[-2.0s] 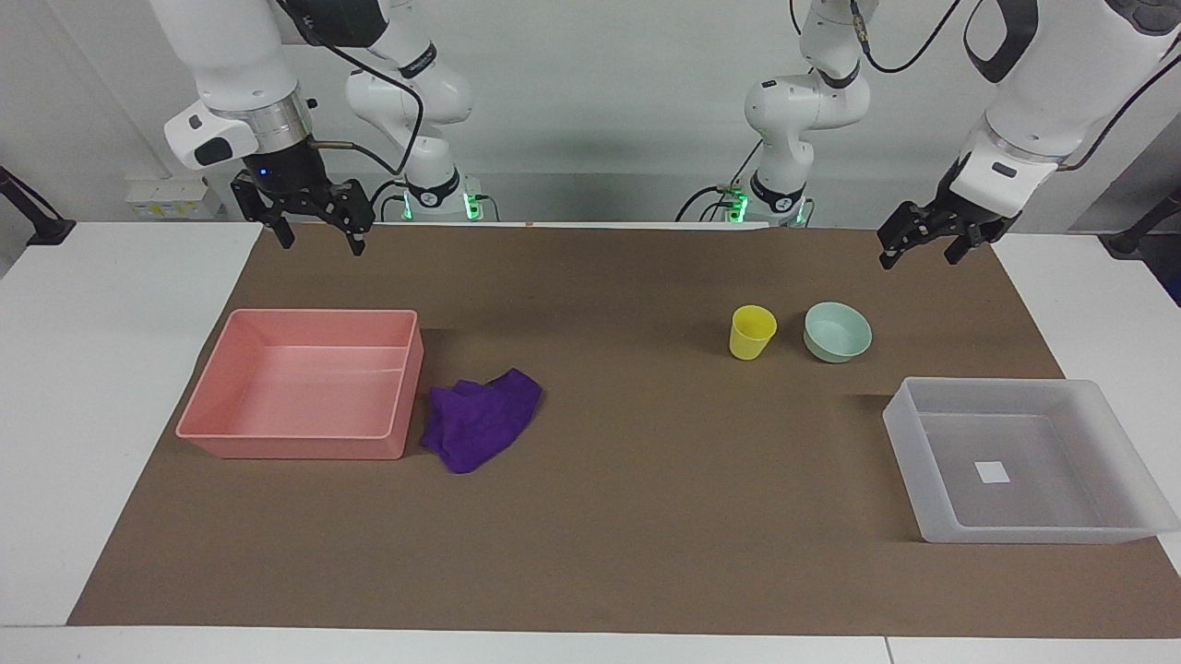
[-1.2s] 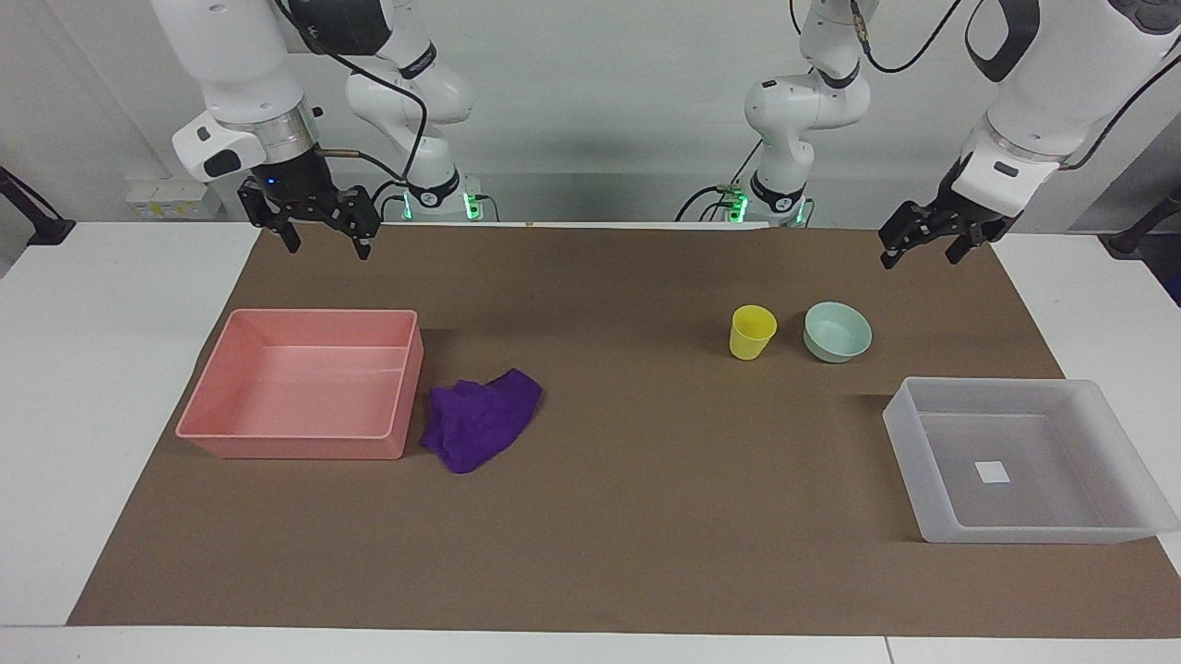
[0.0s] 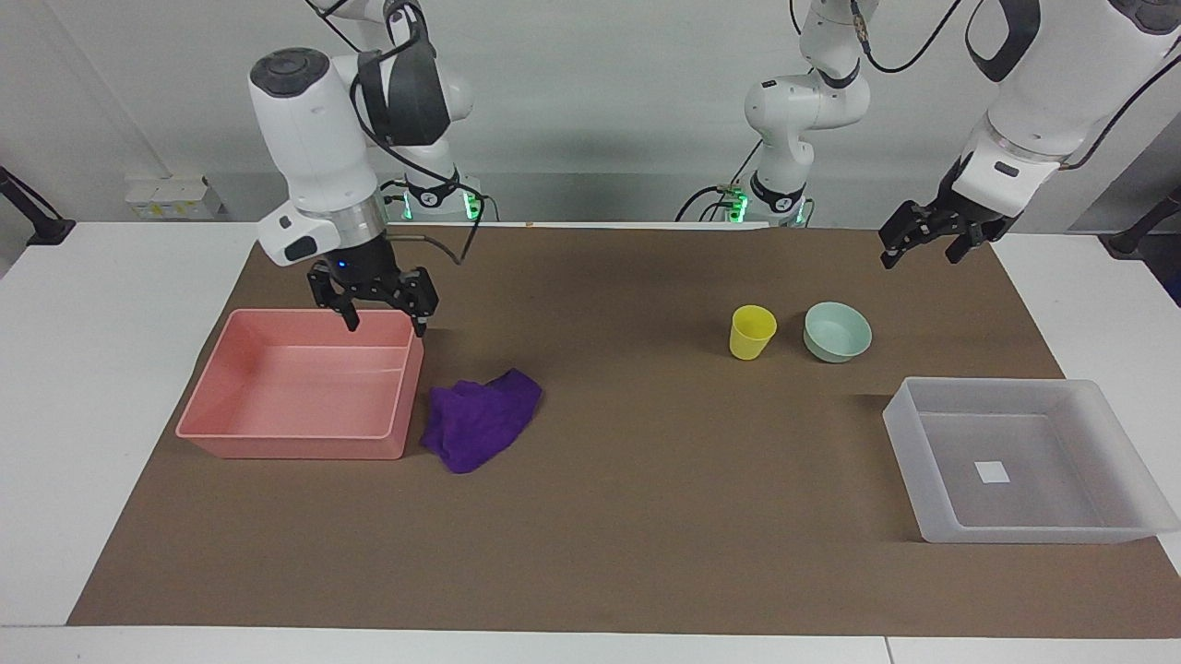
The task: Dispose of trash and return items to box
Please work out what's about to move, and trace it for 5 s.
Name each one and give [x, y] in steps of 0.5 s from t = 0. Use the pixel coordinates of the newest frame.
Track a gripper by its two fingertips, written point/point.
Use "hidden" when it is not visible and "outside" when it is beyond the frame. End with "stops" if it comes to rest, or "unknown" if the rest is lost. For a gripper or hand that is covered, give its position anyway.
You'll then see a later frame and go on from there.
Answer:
purple cloth: [482, 419] [482, 419] [480, 419] [476, 415] [472, 424] [456, 417] [312, 354] [319, 367] [338, 391] stops
pale green bowl: [838, 332] [838, 332] [838, 332] [838, 332] [838, 332] [841, 330] [881, 313] [899, 312] [925, 314] [941, 320] [977, 360]
robot's left gripper: [891, 262]/[951, 256] [906, 260]/[965, 253] [919, 252]/[975, 242] [868, 305]/[914, 298] [844, 339]/[882, 332] [856, 339]/[859, 338] [910, 312]/[912, 311] [955, 314]/[956, 314] [949, 313]/[951, 312] [986, 327]/[988, 327] [1048, 420]/[1050, 419]
robot's right gripper: [389, 363]/[448, 370] [441, 411]/[493, 421] [459, 408]/[506, 418] [460, 406]/[492, 412] [470, 417]/[477, 418] [383, 369]/[390, 371] [304, 347]/[310, 350] [306, 348]/[323, 359] [301, 337]/[344, 358] [285, 275]/[344, 289] [281, 253]/[347, 262]

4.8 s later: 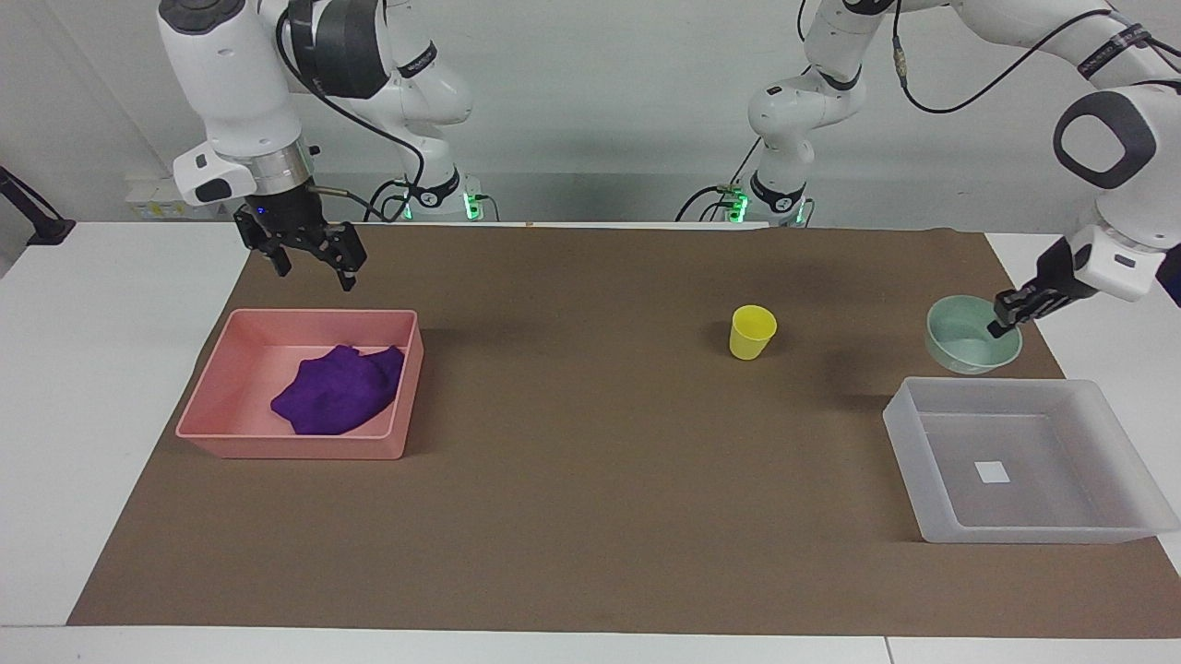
pale green bowl: [972, 334] [988, 418] [990, 458] stops
yellow cup: [751, 332] [751, 332] [751, 332] [751, 332] [751, 332] [751, 332] [751, 332] [838, 341] [982, 382] [1017, 429] [1002, 444]
robot's left gripper: [1046, 387]/[1047, 386] [1027, 450]/[1028, 449] [1016, 454]/[1035, 450] [954, 402]/[1007, 401] [814, 325]/[866, 326] [754, 332]/[798, 335] [762, 336]/[774, 337] [837, 346]/[838, 346] [1036, 364]/[1037, 364] [1046, 435]/[1047, 435] [1035, 440]/[1036, 440]

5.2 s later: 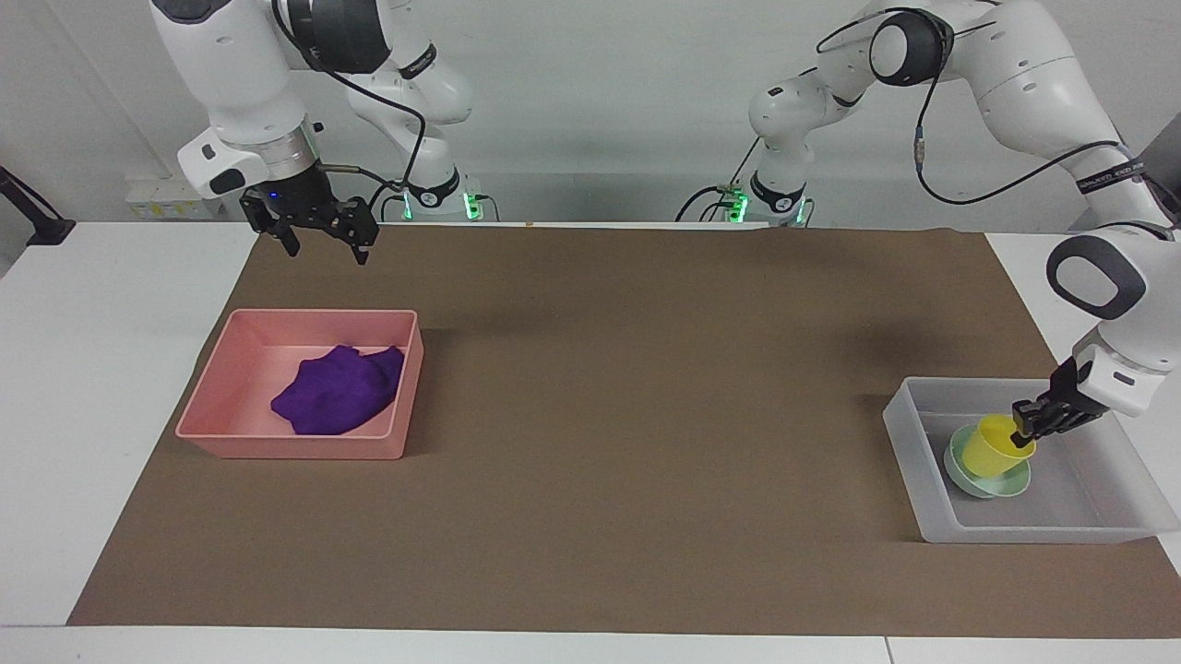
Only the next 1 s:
robot's left gripper: [1024, 441]/[1026, 441] [1006, 413]/[1047, 410] [952, 317]/[1011, 308]

